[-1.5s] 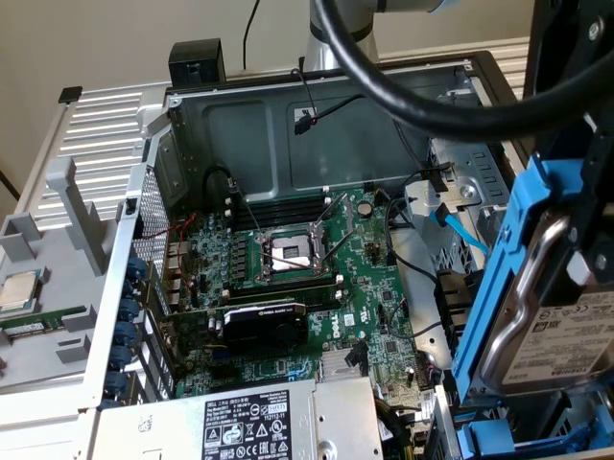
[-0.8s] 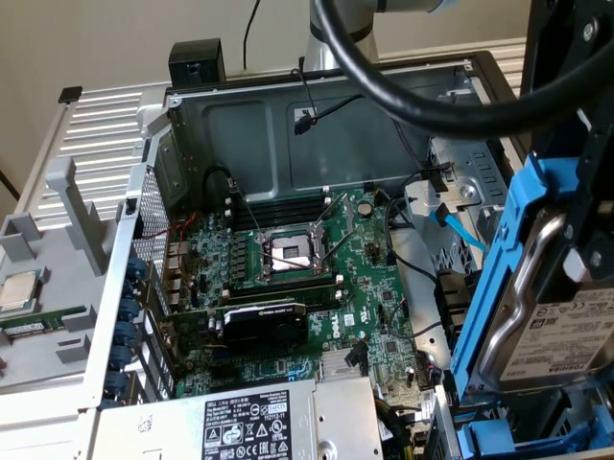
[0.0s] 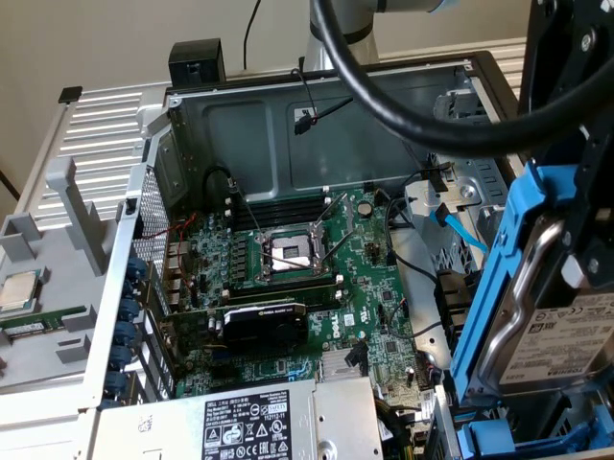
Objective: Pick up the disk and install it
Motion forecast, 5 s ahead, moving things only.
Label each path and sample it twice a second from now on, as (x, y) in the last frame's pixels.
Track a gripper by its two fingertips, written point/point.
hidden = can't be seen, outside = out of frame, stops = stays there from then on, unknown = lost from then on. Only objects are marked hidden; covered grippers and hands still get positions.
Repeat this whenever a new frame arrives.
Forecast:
hard disk in blue caddy: (551, 288) (550, 290) (549, 292) (549, 293) (548, 296) (548, 298) (547, 300) (547, 302) (546, 304) stops
black robot gripper: (552, 305)/(543, 270) (551, 306)/(542, 272) (550, 308)/(542, 274) (550, 310)/(541, 276) (549, 312)/(540, 278) (548, 314)/(539, 281) (547, 316)/(538, 283) (546, 319)/(537, 285) (544, 320)/(535, 287) stops

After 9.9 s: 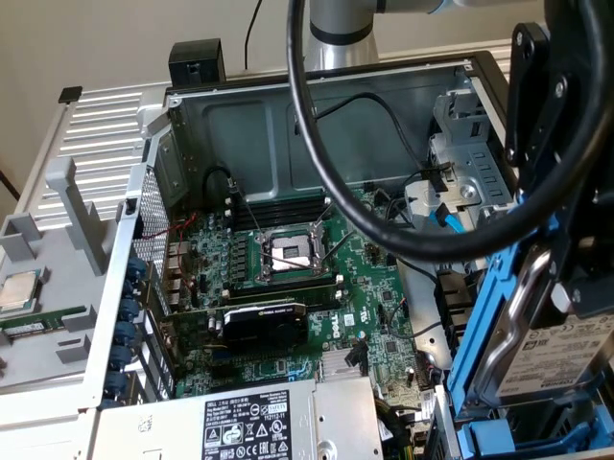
hard disk in blue caddy: (542, 311) (542, 312) (541, 312) (541, 313) (540, 313) (540, 313) (540, 314) (539, 314) (539, 315) (536, 323) (529, 342)
black robot gripper: (541, 327)/(532, 294) (540, 327)/(532, 295) (540, 328)/(531, 296) (539, 329)/(530, 296) (538, 329)/(530, 297) (538, 330)/(530, 297) (538, 330)/(529, 297) (537, 331)/(529, 298) (537, 331)/(528, 297) (538, 333)/(526, 293) (538, 337)/(522, 284)

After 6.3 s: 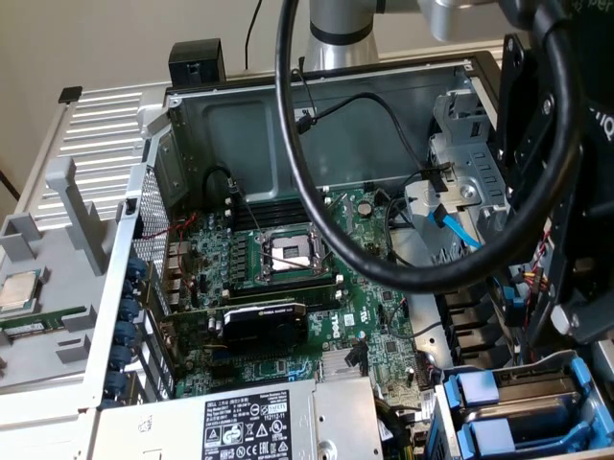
black robot gripper: (540, 347)/(510, 263) (540, 341)/(511, 258) (540, 335)/(511, 254) (539, 329)/(512, 250) (540, 322)/(513, 244) (544, 310)/(517, 235) (546, 303)/(519, 229) (547, 299)/(520, 226) stops

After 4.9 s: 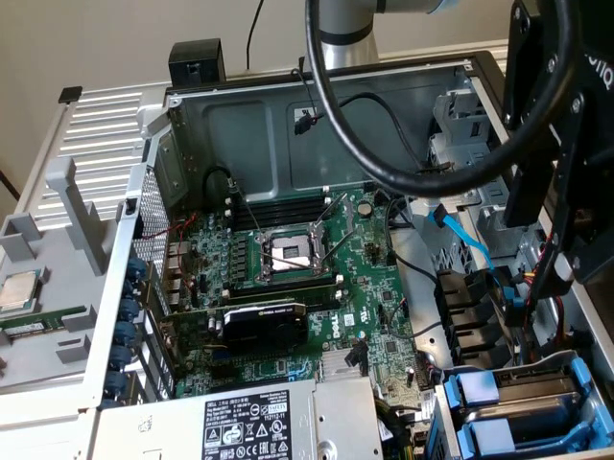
black robot gripper: (547, 295)/(520, 223) (549, 289)/(523, 218) (551, 282)/(526, 214) (553, 274)/(528, 207) (555, 265)/(530, 200) (555, 264)/(531, 198) (556, 265)/(533, 199) (557, 267)/(537, 201) (559, 266)/(541, 200) (560, 261)/(544, 197) (562, 257)/(547, 194)

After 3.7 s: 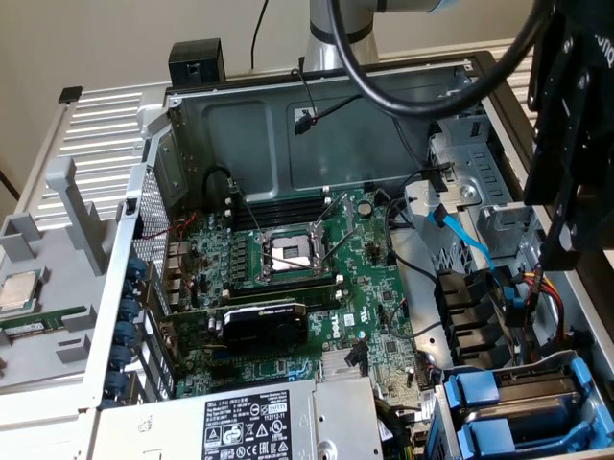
black robot gripper: (557, 268)/(539, 202) (559, 264)/(542, 199) (561, 259)/(545, 196) (563, 255)/(548, 193) (562, 258)/(549, 193) (562, 261)/(551, 193) (561, 265)/(553, 193) (558, 270)/(554, 197) (554, 280)/(555, 207) (550, 288)/(555, 216) (548, 293)/(555, 223)

